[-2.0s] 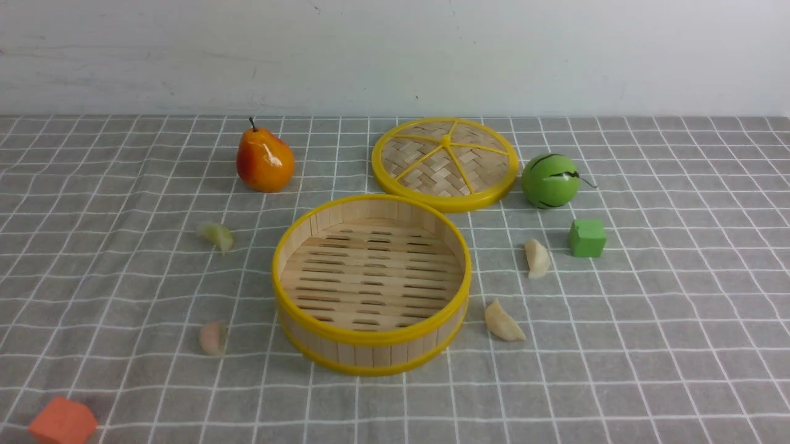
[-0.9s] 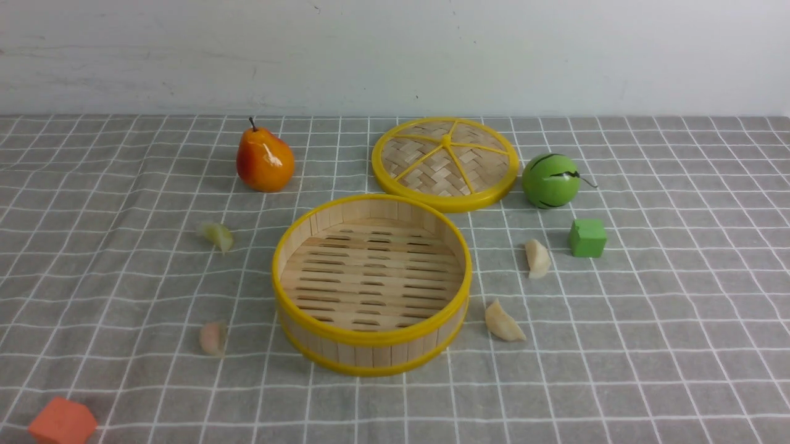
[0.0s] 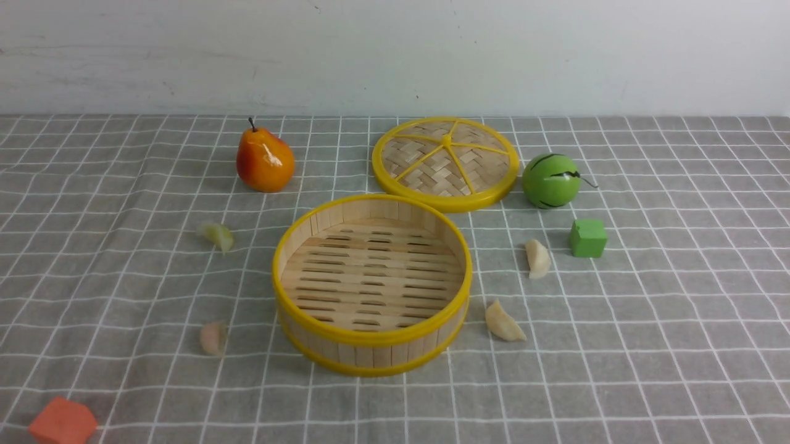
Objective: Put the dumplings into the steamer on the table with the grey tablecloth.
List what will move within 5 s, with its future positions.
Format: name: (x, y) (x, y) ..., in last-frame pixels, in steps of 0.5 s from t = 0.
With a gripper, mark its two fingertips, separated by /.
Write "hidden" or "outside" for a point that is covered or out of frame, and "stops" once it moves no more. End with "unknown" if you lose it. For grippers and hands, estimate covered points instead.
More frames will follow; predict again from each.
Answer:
pale green dumpling: (217, 236) (217, 236) (217, 236) (215, 237) (235, 231) (347, 204) (350, 248) stops
pink dumpling: (212, 338) (212, 338) (212, 338) (212, 338) (212, 338) (212, 338) (212, 338) (212, 338) (216, 334) (236, 315) (271, 308)
robot's left gripper: outside (34, 172)/(34, 172) (191, 210)/(191, 210) (201, 205)/(227, 201) (201, 230)/(218, 226) (355, 215)/(372, 214) (318, 227)/(357, 228) (190, 259)/(217, 262) (191, 336)/(228, 334) (254, 278)/(273, 279) (320, 288)/(347, 293)
robot's right gripper: outside outside (750, 346)/(752, 346) (740, 340)/(744, 339) (741, 332)/(745, 331) (739, 329)/(746, 328) (730, 327)/(739, 327) (727, 329)/(736, 328) (722, 329)/(733, 328) (716, 332)/(727, 331) (693, 377)/(706, 376)

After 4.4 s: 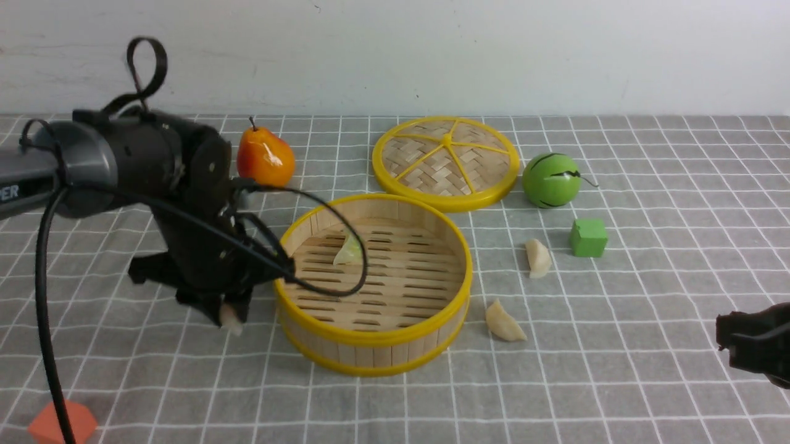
pink dumpling: (230, 317) (264, 309) (298, 301) (332, 294) stops
white dumpling: (537, 258) (537, 258) (537, 258) (537, 258) (508, 232) (473, 199) (429, 230) (402, 258) (402, 258) (402, 258) hidden
white dumpling: (504, 322) (504, 322) (504, 322) (504, 322) (504, 322) (504, 322) (504, 322) (504, 322) (484, 303) (434, 255) hidden
robot's left gripper: (221, 316)/(240, 316) (323, 286)/(343, 289) (292, 195)/(331, 199) (98, 244)/(99, 244) (13, 404)/(13, 404) outside outside outside outside stops
robot's right gripper: (720, 328)/(731, 328) (696, 363)/(709, 363) (647, 322)/(674, 321) (566, 257)/(599, 253) (520, 263)/(549, 258) (503, 203)/(520, 199) (397, 262)/(422, 249) (485, 205)/(532, 180) (498, 327)/(522, 315) (521, 300)/(535, 292) (383, 289)/(397, 278)

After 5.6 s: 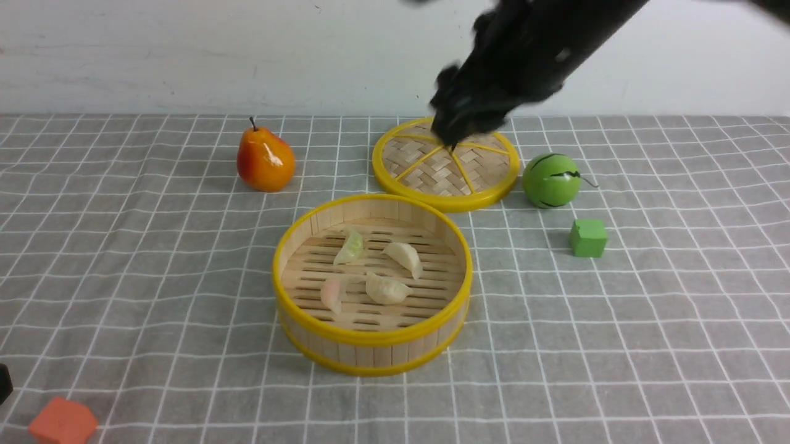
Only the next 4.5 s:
robot's right gripper: (450, 119)/(486, 98) (609, 192)/(609, 192) (708, 397)/(709, 396) outside outside outside stops

